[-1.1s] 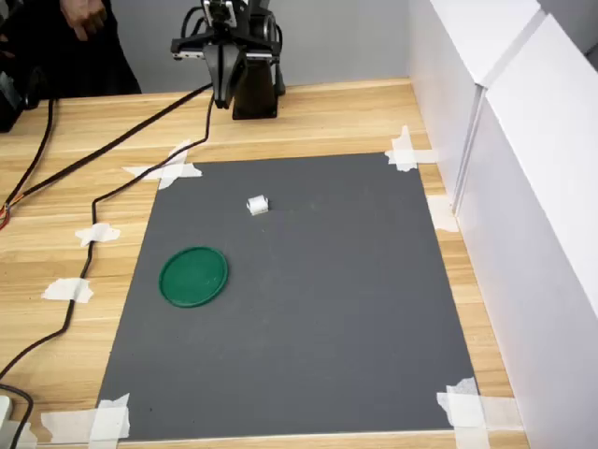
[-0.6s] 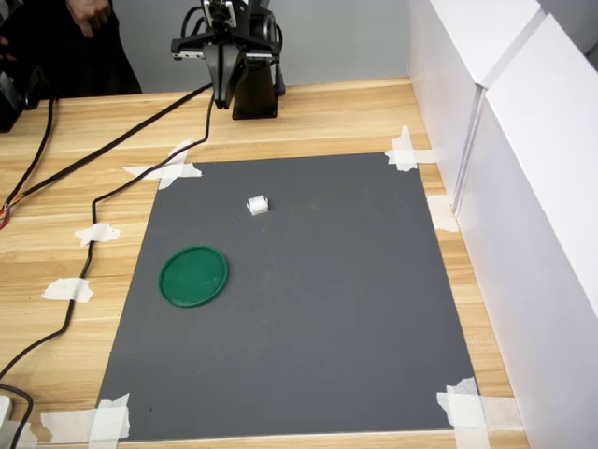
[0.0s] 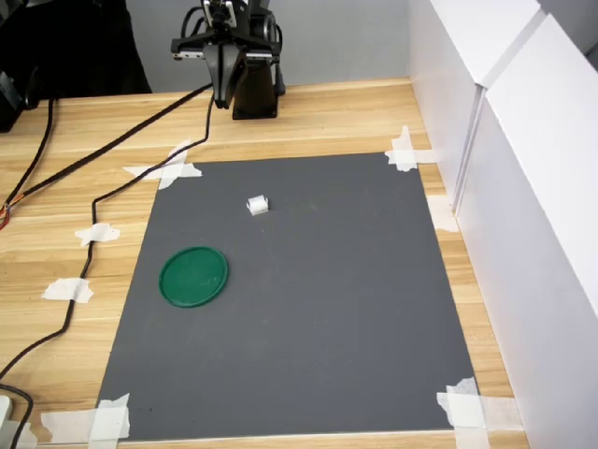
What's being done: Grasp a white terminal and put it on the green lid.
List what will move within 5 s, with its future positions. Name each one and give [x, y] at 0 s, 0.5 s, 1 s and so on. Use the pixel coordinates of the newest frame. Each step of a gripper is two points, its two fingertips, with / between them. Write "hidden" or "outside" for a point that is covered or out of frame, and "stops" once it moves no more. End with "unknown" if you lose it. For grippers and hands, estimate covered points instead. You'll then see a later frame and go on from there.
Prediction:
white terminal: [258, 205] [258, 205] [258, 205] [258, 205] [258, 205] [258, 205] [258, 205] [258, 205] [258, 205] [237, 219] [201, 242]
gripper: [223, 107]/[223, 107] [223, 107]/[223, 107] [231, 108]/[231, 108] [215, 81]/[215, 81] [206, 108]/[206, 108] [230, 149]/[213, 152] [272, 166]/[225, 178] [274, 191]/[229, 201] [276, 200]/[233, 210] [269, 205]/[241, 212] [248, 215]/[223, 220]

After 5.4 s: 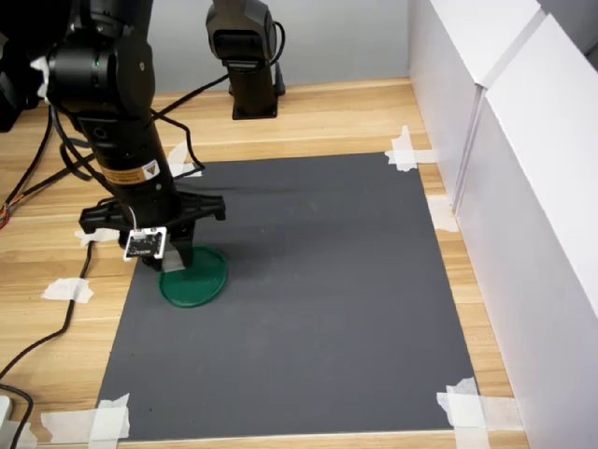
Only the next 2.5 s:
white terminal: [173, 260] [181, 264] [190, 269] stops
gripper: [187, 261]/[159, 264] [204, 262]/[178, 266] [208, 263]/[172, 270] [179, 264]/[159, 267] [231, 179]/[231, 179] [235, 132]/[235, 132]

